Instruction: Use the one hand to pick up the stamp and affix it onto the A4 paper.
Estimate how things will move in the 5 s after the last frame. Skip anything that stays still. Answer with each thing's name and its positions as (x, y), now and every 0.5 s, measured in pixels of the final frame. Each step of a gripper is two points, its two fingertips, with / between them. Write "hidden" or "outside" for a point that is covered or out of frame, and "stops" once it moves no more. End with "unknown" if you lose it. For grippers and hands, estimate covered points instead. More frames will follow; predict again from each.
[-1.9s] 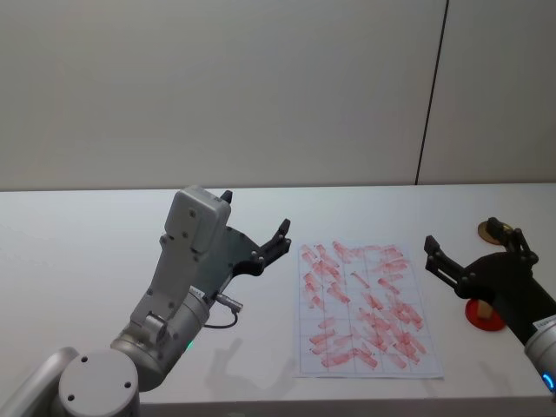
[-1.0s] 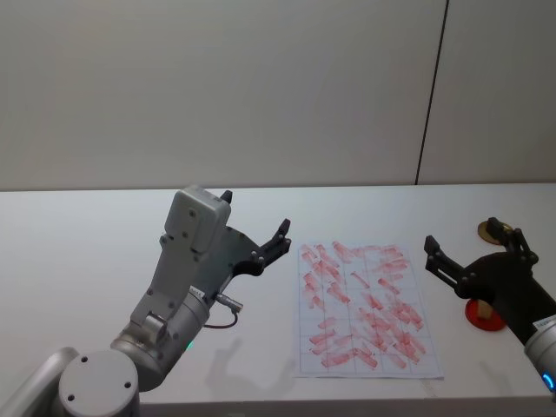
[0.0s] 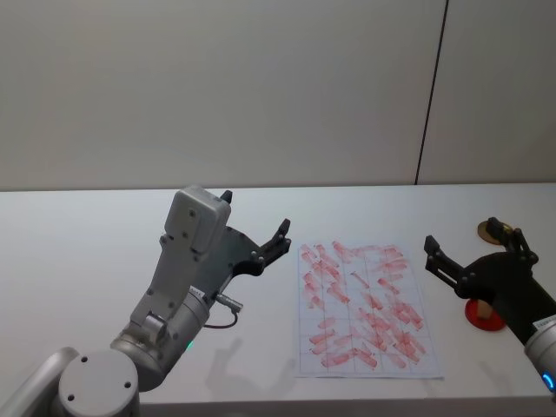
robot's right gripper: (427, 245)/(484, 226) (427, 245)/(484, 226) (445, 253)/(503, 240) (465, 256)/(523, 250) (474, 256)/(531, 256) (482, 253)/(539, 256) (487, 254)/(544, 258) (479, 264)/(534, 270) (461, 275)/(514, 281) (457, 285)/(503, 291) (466, 293)/(489, 296)

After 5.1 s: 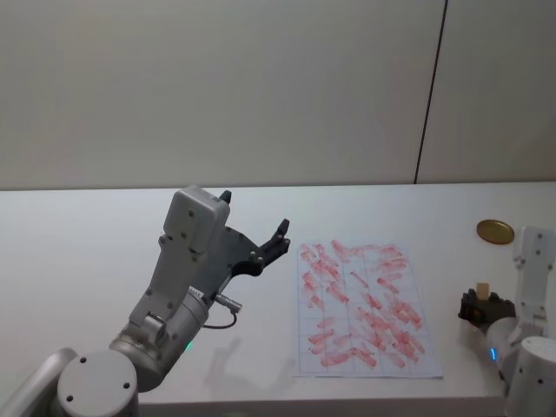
tan rectangular stamp: (482, 301) (483, 302) (485, 304) (487, 296) (483, 251) (438, 245) (388, 273) (361, 296) (352, 304) (347, 307) (343, 309)
robot's right gripper: (468, 294)/(487, 297) (475, 298)/(487, 300) (478, 304)/(489, 307) (479, 297)/(490, 299) (476, 245)/(488, 247) (431, 236)/(443, 236) (371, 272)/(383, 271) (350, 297)/(361, 295) (338, 307)/(349, 305) (333, 311)/(343, 309) (333, 315)/(343, 313)

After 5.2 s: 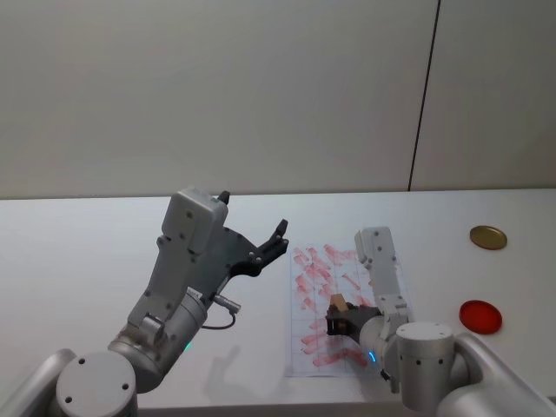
tan rectangular stamp: (341, 310) (349, 299) (385, 287) (428, 276) (471, 265) (483, 285) (486, 302) stops
A4 paper with red marks: (354, 310) (362, 300) stops
robot's right gripper: (333, 316)/(343, 314) (337, 303)/(347, 302) (358, 248)/(369, 247) (416, 225)/(428, 225) (463, 253)/(476, 254) (475, 290)/(488, 290) (472, 299)/(490, 301) (460, 282)/(502, 285) (463, 251)/(518, 253) (472, 237)/(531, 234) (475, 233)/(535, 229)

